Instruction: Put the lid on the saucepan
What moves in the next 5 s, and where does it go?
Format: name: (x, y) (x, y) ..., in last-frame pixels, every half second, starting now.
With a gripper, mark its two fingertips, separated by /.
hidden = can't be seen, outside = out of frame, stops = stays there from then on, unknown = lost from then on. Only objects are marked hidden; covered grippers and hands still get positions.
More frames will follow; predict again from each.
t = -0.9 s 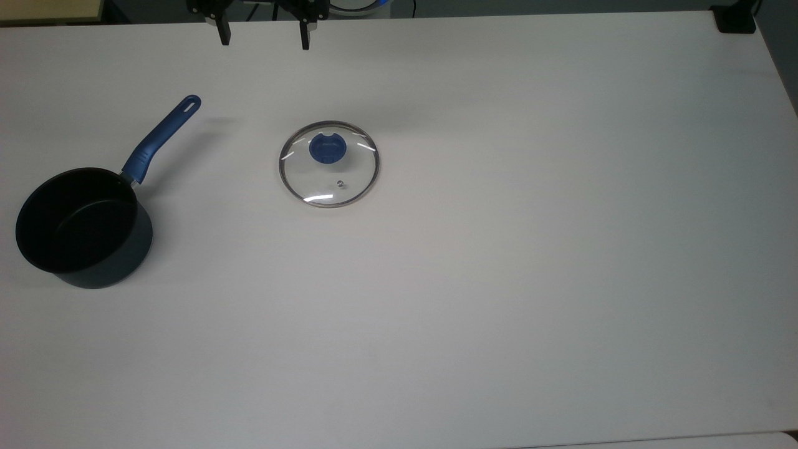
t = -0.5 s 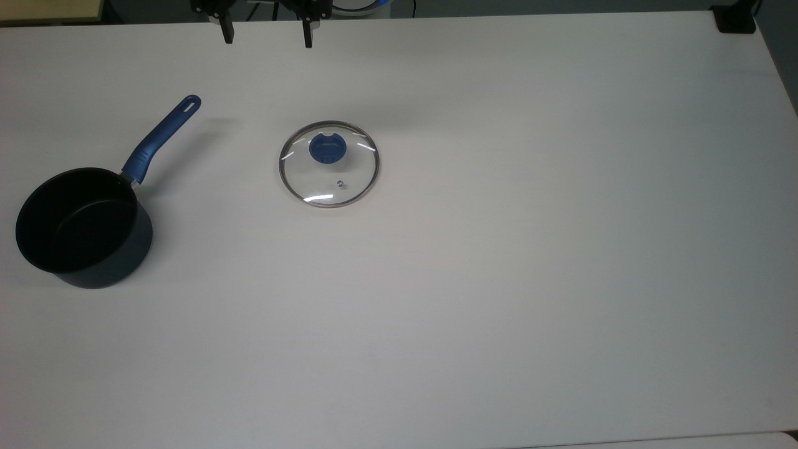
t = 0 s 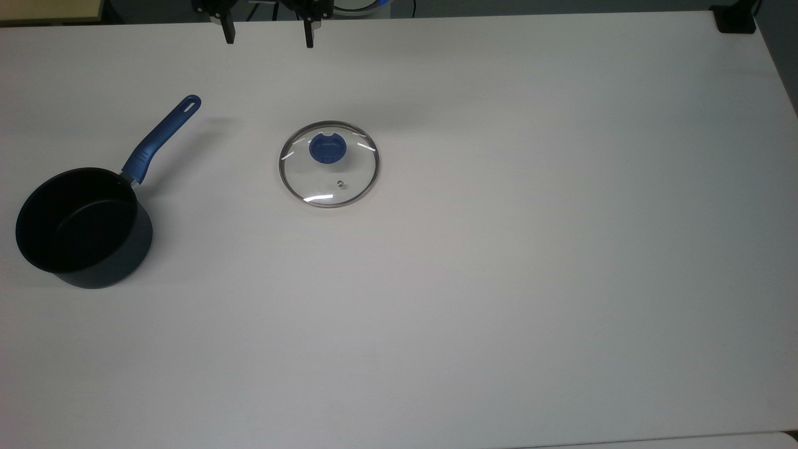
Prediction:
glass lid with blue knob: (329, 163) (329, 163) (329, 163) (332, 164) (331, 164) (264, 163) (133, 188) (68, 213) (47, 206) (55, 203) (68, 210)
gripper: (235, 40)/(306, 43) (243, 54)/(306, 40) (268, 125)/(323, 120) (314, 159)/(365, 159) (324, 167)/(359, 166) (277, 156)/(315, 156) (119, 173)/(152, 182) (50, 206)/(79, 220) (32, 192)/(61, 206) (47, 195)/(76, 208) (43, 190)/(82, 208)

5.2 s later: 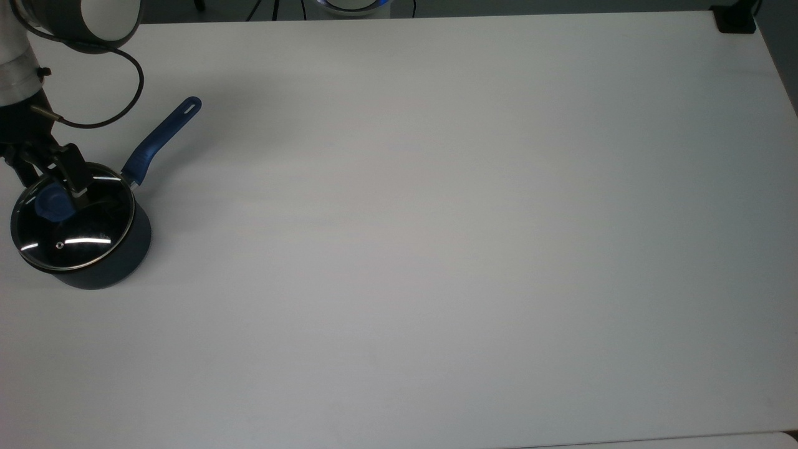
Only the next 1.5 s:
gripper: (37, 186)/(82, 207) (44, 96)/(98, 110) outside/(228, 3) (228, 49)/(299, 57)

